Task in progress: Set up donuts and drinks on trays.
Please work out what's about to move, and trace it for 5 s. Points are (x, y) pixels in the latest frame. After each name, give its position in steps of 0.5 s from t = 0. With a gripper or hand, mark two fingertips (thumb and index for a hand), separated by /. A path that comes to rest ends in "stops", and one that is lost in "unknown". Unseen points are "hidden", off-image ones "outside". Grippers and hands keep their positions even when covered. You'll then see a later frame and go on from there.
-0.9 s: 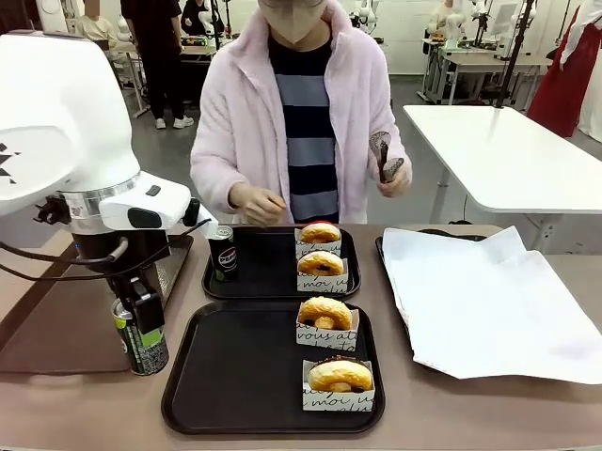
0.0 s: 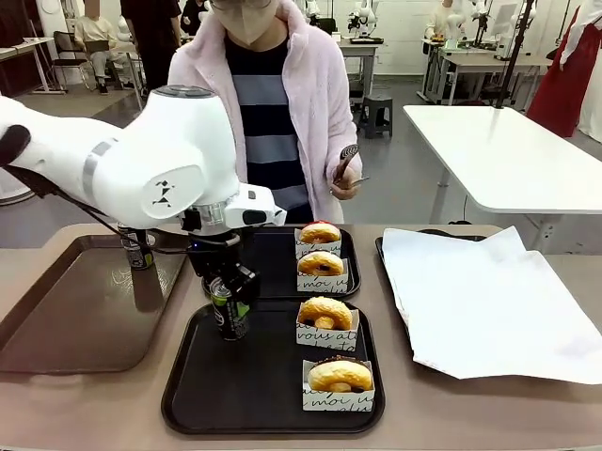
hand on the left: (216, 203)/(212, 209) (217, 204)/(212, 210) (231, 205)/(226, 211) (253, 207)/(248, 211) (258, 206)/(253, 210) (262, 206)/(257, 209) (263, 206)/(258, 209) (263, 205)/(257, 208) (260, 205)/(255, 208) (254, 204)/(250, 209) (252, 204)/(247, 209)
hand on the right: (342, 180)/(332, 190) (341, 181)/(331, 191) (350, 186)/(340, 194) (360, 189)/(349, 198) (361, 191)/(351, 199) (363, 194)/(353, 201) (362, 194)/(352, 201) (359, 194)/(350, 202) (352, 194)/(343, 202) (346, 195)/(335, 204) (344, 194)/(334, 204)
robot's left gripper: (242, 311)/(221, 297) (242, 317)/(221, 303) (249, 314)/(219, 295) (253, 300)/(216, 281) (215, 277)/(173, 263) (173, 259)/(129, 253) (178, 261)/(134, 255) (178, 261)/(134, 255) (122, 244)/(84, 248) (13, 234)/outside outside

